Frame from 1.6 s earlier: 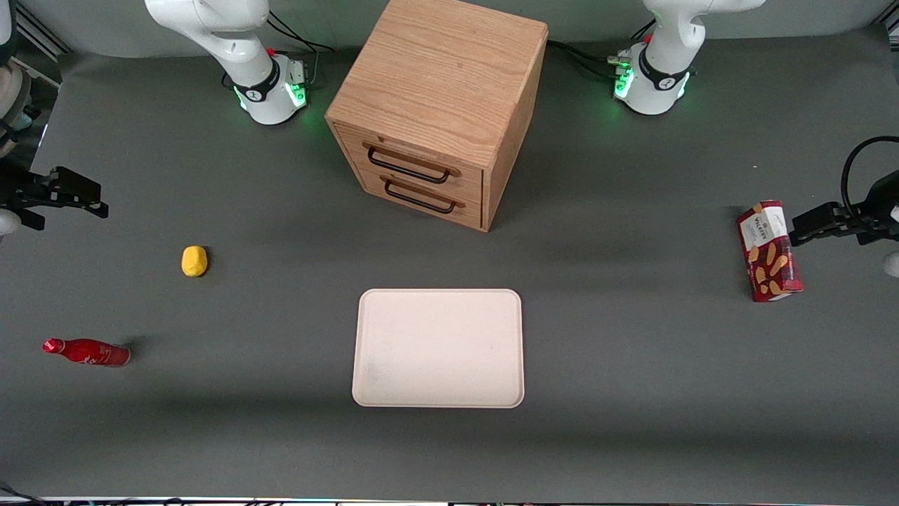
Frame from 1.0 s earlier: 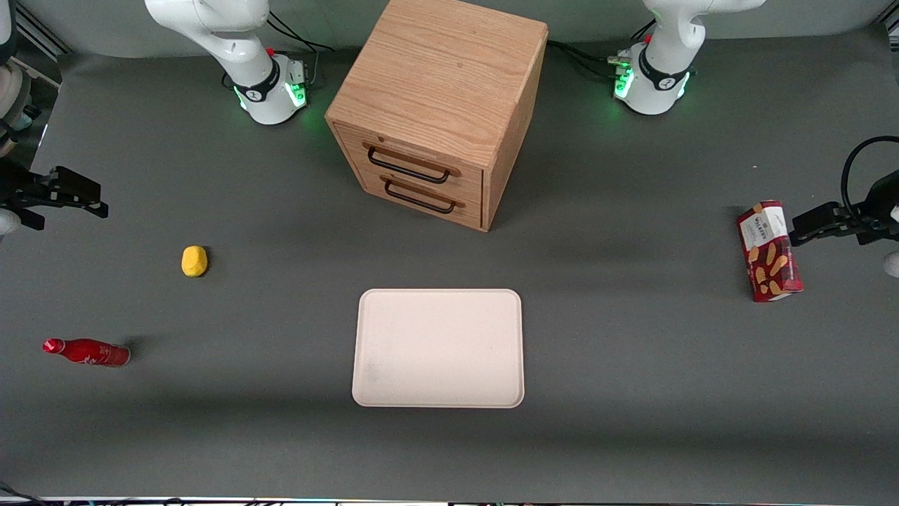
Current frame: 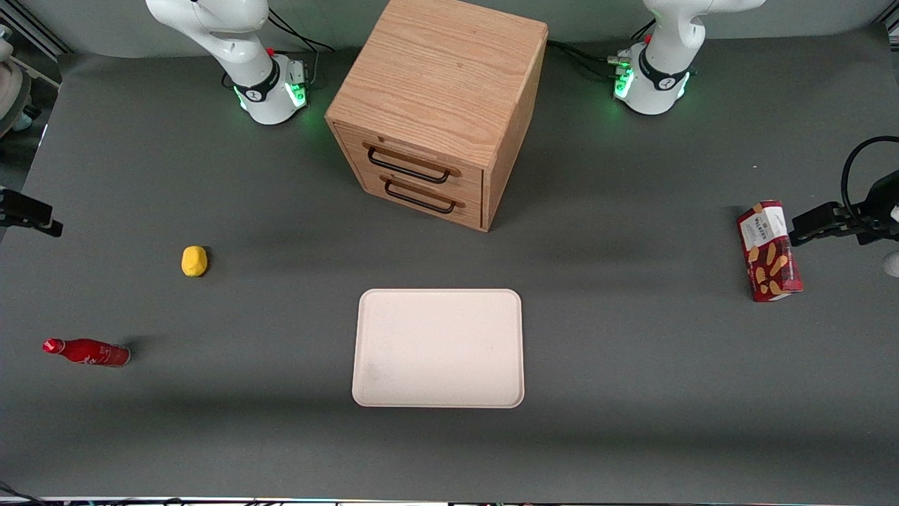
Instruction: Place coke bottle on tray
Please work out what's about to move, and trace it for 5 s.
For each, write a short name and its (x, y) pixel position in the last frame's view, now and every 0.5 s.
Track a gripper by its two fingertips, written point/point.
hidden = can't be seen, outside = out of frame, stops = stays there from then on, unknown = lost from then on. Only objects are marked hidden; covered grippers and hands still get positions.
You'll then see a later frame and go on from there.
gripper: (0, 238)/(59, 233) outside outside outside outside outside outside/(38, 326) (16, 347)/(60, 335) (30, 351)/(72, 339) (37, 351)/(71, 341) (50, 349)/(64, 345)

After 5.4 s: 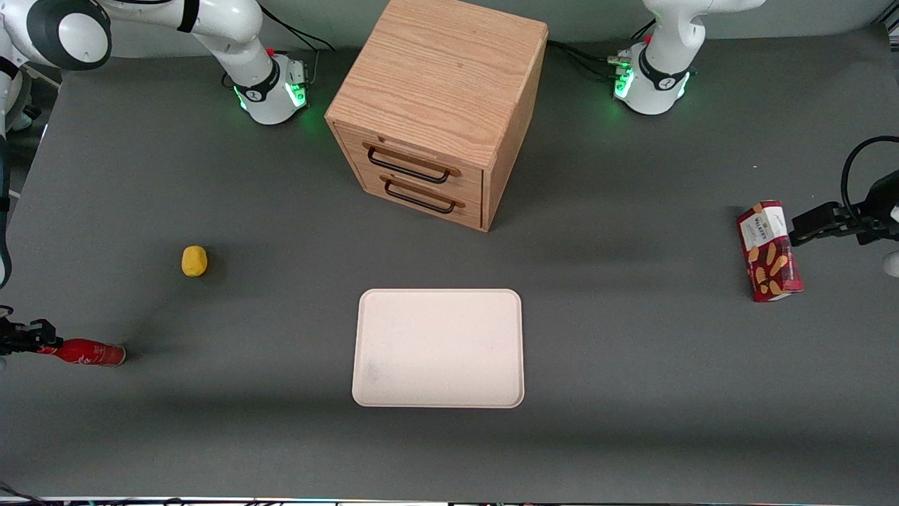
red coke bottle: (86, 351) (56, 339) (26, 305) (0, 265) (19, 272) (106, 280) (227, 271) (312, 269) (336, 300) (358, 334) (366, 348)
gripper: (47, 348)/(61, 344) (18, 340)/(34, 335) outside outside outside (53, 269)/(74, 262) (192, 253)/(212, 250) (283, 244)/(302, 244) (306, 282)/(324, 282) (336, 328)/(352, 328) (346, 338)/(361, 339)

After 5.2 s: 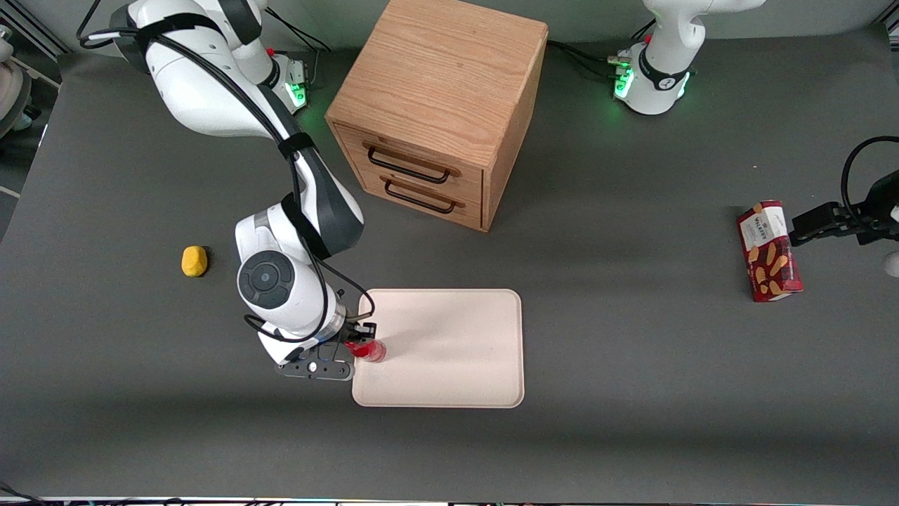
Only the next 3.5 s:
gripper: (346, 339)/(361, 340) (340, 340)/(363, 342) (326, 337)/(369, 340) (281, 291)/(331, 295) (229, 231)/(282, 236) (131, 228)/(185, 230) (68, 209)/(121, 205) (66, 194)/(118, 190)

